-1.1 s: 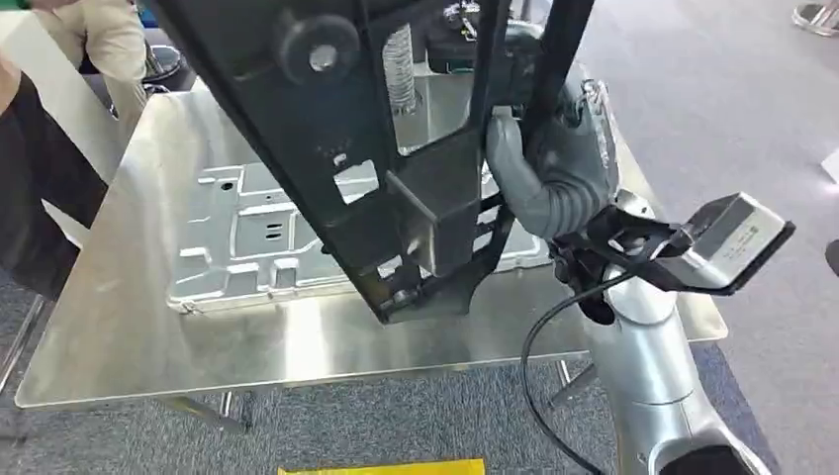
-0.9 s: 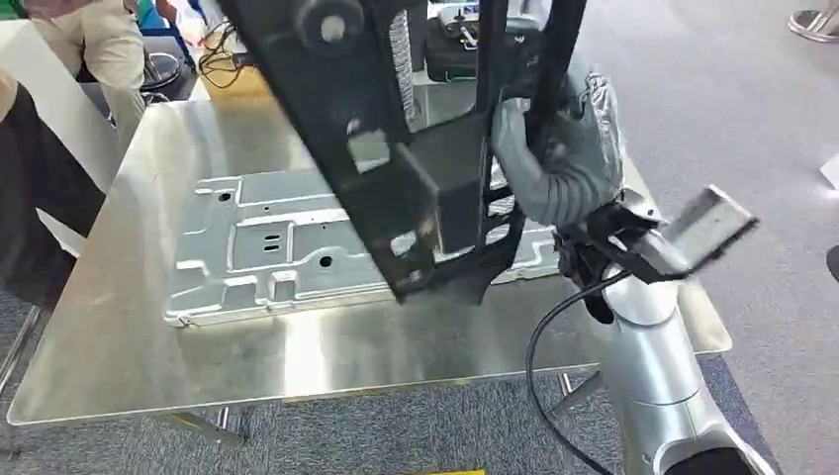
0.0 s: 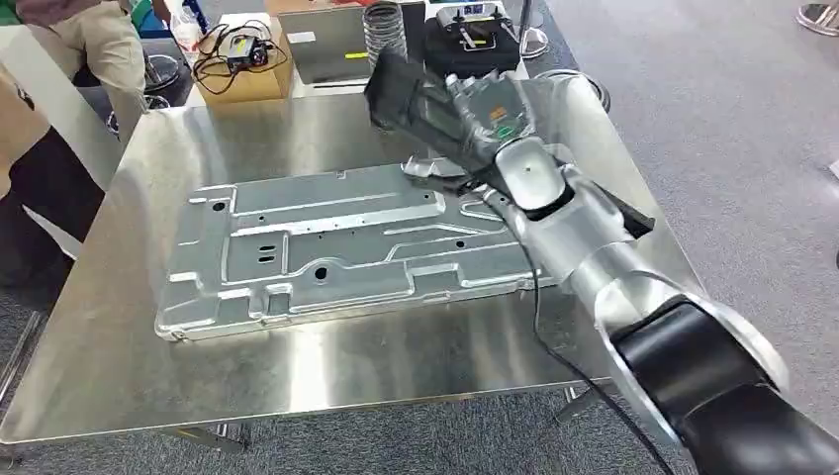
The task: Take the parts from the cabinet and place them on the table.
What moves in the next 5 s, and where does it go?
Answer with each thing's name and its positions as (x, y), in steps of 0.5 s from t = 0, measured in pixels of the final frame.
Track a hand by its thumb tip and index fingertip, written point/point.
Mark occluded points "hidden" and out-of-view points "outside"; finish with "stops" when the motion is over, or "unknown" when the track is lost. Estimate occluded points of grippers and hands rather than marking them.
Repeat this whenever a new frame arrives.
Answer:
black slotted panel: (501, 152) (456, 222) (437, 230) (449, 229) (442, 235) (454, 236) (448, 218) (449, 188) (438, 160) (443, 131) (433, 104)
right robot hand: (443, 129)/(451, 81) (395, 228)/(378, 190) (380, 241)/(351, 193) (383, 232)/(364, 157) (461, 163)/(436, 102) (648, 131)/(637, 33) (752, 297)/(754, 173) (739, 353)/(737, 254) (697, 354)/(694, 278) outside outside

